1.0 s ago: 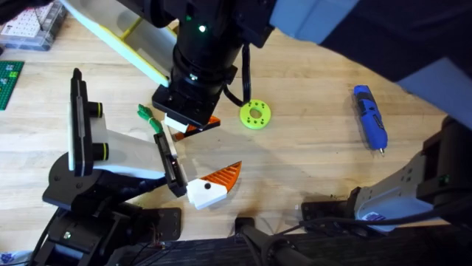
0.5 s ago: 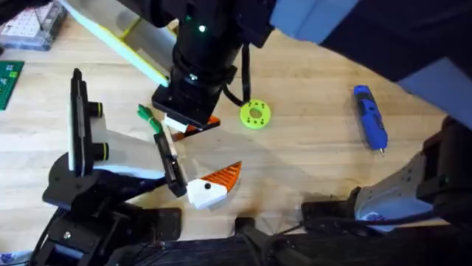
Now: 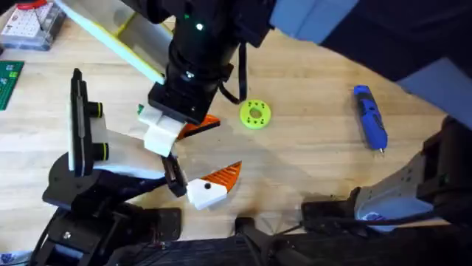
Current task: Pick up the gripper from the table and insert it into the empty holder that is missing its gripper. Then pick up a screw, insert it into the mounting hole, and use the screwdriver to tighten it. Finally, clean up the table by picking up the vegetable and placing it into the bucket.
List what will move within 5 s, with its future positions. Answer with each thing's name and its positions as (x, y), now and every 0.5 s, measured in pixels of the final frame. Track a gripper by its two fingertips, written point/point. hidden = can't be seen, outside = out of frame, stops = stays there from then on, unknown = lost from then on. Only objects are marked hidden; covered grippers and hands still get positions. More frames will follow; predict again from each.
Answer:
robot's right gripper: (166, 137)/(189, 94) (172, 115)/(190, 90) (171, 118)/(183, 100) (173, 120)/(182, 109) (177, 114)/(177, 114) (176, 108)/(176, 108) (181, 94)/(181, 94) (191, 94)/(191, 94) (176, 102)/(176, 102) (179, 106)/(179, 106) (174, 113)/(174, 113)

